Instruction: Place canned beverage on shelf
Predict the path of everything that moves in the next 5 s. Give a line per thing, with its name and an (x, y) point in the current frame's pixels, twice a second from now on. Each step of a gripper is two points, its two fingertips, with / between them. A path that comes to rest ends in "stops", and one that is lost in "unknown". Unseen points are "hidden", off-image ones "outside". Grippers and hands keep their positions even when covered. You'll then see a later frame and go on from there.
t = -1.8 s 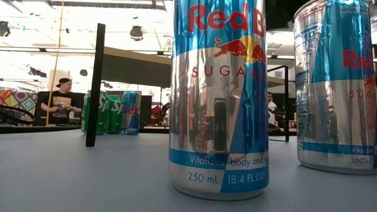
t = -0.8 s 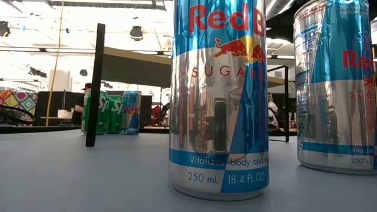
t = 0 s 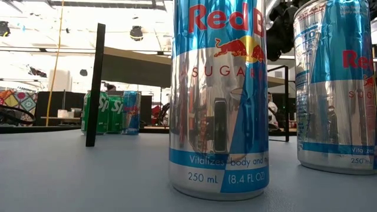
robot's right gripper: (244, 43)/(241, 53) (246, 44)/(247, 52) (249, 43)/(254, 51) (245, 41)/(251, 49) (236, 46)/(243, 52) (234, 48)/(242, 54) (234, 47)/(244, 54) (237, 35)/(247, 41) (259, 14)/(265, 19) (251, 44)/(252, 44) (243, 46)/(243, 46)

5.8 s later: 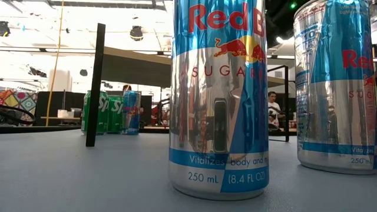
robot's right gripper: (242, 54)/(242, 54) (251, 5)/(251, 5) outside outside outside outside outside outside/(267, 4) outside/(263, 15) outside/(259, 15) outside/(259, 15)

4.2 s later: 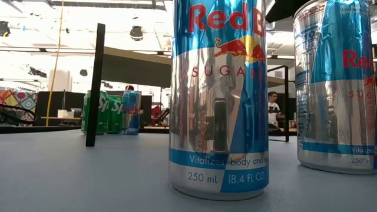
red Coca-Cola can: hidden hidden hidden hidden hidden hidden (0, 77) (69, 52) (152, 21) (182, 4) (183, 0)
robot's left gripper: outside outside outside outside outside outside outside (81, 2)/outside outside outside outside
robot's right gripper: outside/(263, 14) outside/(259, 15) outside/(259, 15) outside/(255, 15) outside/(255, 15) outside/(256, 15) outside/(250, 6) outside outside outside outside

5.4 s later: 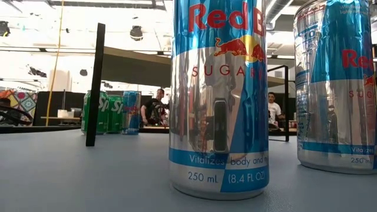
red Coca-Cola can: hidden hidden hidden hidden hidden hidden (258, 25) (261, 30) (262, 35) (264, 39) (265, 43)
robot's right gripper: outside outside outside outside outside outside/(239, 13) (247, 14)/(249, 25) (254, 25)/(256, 36) (253, 26)/(255, 36) (265, 19)/(265, 31) (258, 34)/(258, 45)

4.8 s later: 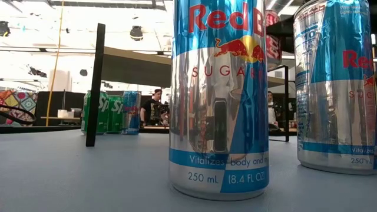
red Coca-Cola can: (266, 41) (265, 47) stops
robot's right gripper: (261, 29)/(261, 40) (256, 39)/(257, 49) (255, 42)/(257, 54) (255, 45)/(257, 55) (257, 49)/(259, 58) (258, 50)/(260, 57) (260, 44)/(262, 51) (262, 43)/(263, 50) (257, 48)/(258, 55) (264, 43)/(264, 50) (268, 44)/(268, 51)

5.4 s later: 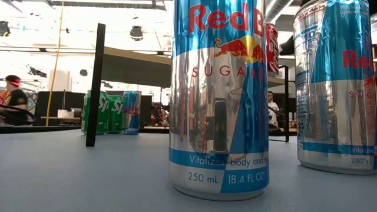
blue and silver Red Bull can: (131, 113) (131, 113) (131, 113) (131, 113) (131, 113) (131, 113) (131, 113) (131, 113) (131, 113) (142, 91) (152, 69)
robot's left gripper: outside outside outside outside (138, 31)/(139, 29) (139, 61)/(140, 62) (136, 78)/(137, 79) (132, 89)/(133, 91) (131, 94)/(131, 95) (136, 90)/(137, 92) (147, 62)/(150, 62)
robot's right gripper: (276, 45)/(276, 52) (284, 53)/(284, 57) (309, 22)/(307, 25) outside outside/(295, 2) outside outside outside outside/(310, 3) stops

